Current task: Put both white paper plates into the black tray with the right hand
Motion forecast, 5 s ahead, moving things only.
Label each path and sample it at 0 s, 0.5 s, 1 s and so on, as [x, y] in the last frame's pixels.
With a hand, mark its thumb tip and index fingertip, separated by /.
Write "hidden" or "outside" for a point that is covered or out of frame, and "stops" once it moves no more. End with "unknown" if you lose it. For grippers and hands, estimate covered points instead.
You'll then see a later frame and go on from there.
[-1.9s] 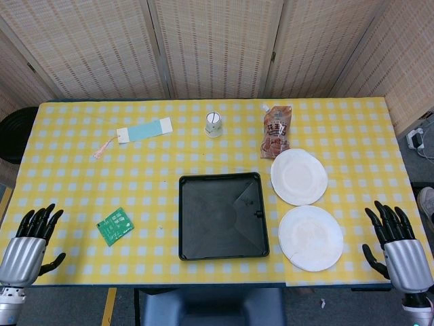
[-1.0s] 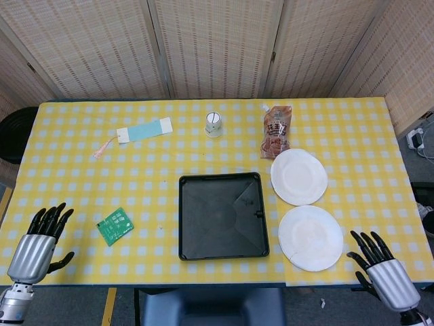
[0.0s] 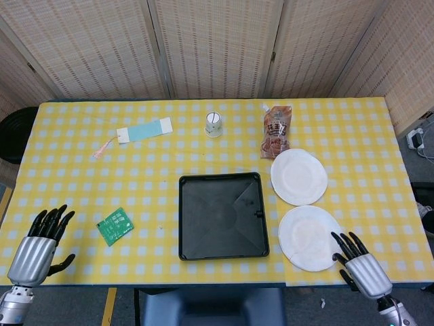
white paper plate: [311, 238] [310, 238] [310, 238] [309, 236] [310, 227] [280, 216] [240, 213] [224, 213] stops
left robot hand: [74, 255]/[74, 212] [71, 255]/[69, 211] [69, 254]/[67, 211] [68, 254]/[67, 211] [68, 253]/[65, 210] [65, 252]/[61, 208] [59, 250]/[53, 206] [51, 249]/[43, 204] [47, 247]/[38, 203] [48, 245]/[39, 202] [53, 246]/[46, 204]
right robot hand: [340, 270]/[334, 259] [335, 269]/[329, 258] [330, 267]/[327, 260] [328, 264]/[327, 259] [331, 256]/[330, 252] [304, 241]/[303, 237] [261, 229]/[257, 224] [240, 224]/[236, 219] [243, 225]/[231, 212] [258, 223]/[239, 200] [298, 214]/[283, 188]

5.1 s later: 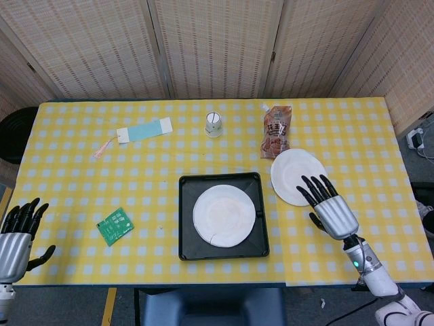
white paper plate: [299, 177] [299, 177] [299, 177] [299, 177] [299, 177] [299, 177] [298, 177] [301, 168] [290, 171] [250, 193] [224, 207]
left robot hand: [54, 246]/[48, 204] [60, 244]/[55, 203] [60, 243]/[56, 202] [60, 243]/[56, 202] [56, 242]/[50, 201] [54, 241]/[47, 201] [56, 242]/[50, 200] [57, 240]/[54, 202] [60, 240]/[57, 202] [51, 238]/[47, 201] [43, 238]/[37, 200]
right robot hand: [311, 213]/[297, 187] [345, 203]/[339, 185] [340, 199]/[336, 183] [332, 197]/[327, 182] [325, 196]/[319, 181] [318, 196]/[314, 184] [316, 195]/[315, 189] [316, 190]/[315, 185] [313, 191]/[311, 184] [276, 206]/[272, 199] [247, 216]/[242, 210]

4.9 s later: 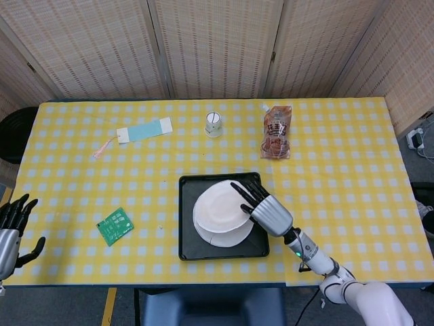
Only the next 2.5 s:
white paper plate: [224, 206] [219, 211] [220, 214] stops
left robot hand: [43, 238]/[37, 200] [41, 238]/[34, 200] [39, 237]/[32, 199] [43, 239]/[37, 201] [49, 240]/[44, 202] [58, 243]/[56, 206]
right robot hand: [248, 215]/[243, 209] [242, 220]/[236, 214] [244, 225]/[226, 207] [259, 226]/[237, 202] [307, 229]/[296, 193] [375, 245]/[382, 202]

